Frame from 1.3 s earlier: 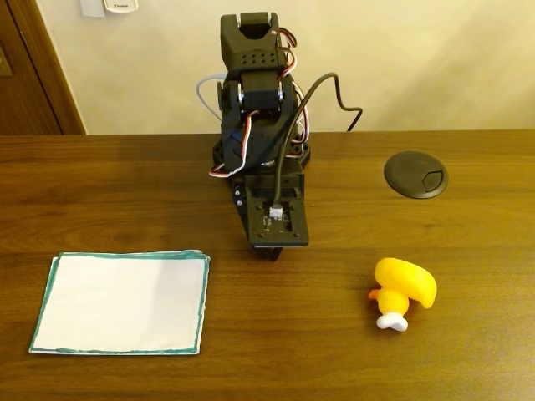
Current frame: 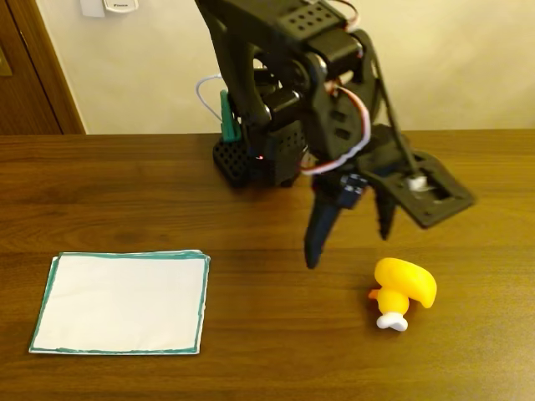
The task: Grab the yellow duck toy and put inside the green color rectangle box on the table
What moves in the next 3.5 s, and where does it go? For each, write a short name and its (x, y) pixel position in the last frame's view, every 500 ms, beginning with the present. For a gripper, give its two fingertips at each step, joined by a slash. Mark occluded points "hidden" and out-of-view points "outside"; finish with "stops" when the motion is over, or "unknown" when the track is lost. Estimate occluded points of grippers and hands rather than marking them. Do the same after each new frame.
yellow rubber duck: (403, 290) (403, 290) (408, 283) (345, 258) (198, 248) (135, 274) (130, 284) (125, 293)
gripper: (376, 241)/(319, 263) (429, 266)/(365, 303) (430, 281)/(378, 312) (388, 269)/(373, 276) (180, 256)/(162, 254) (155, 308)/(138, 306) (157, 298)/(93, 288) (221, 246)/(169, 240)

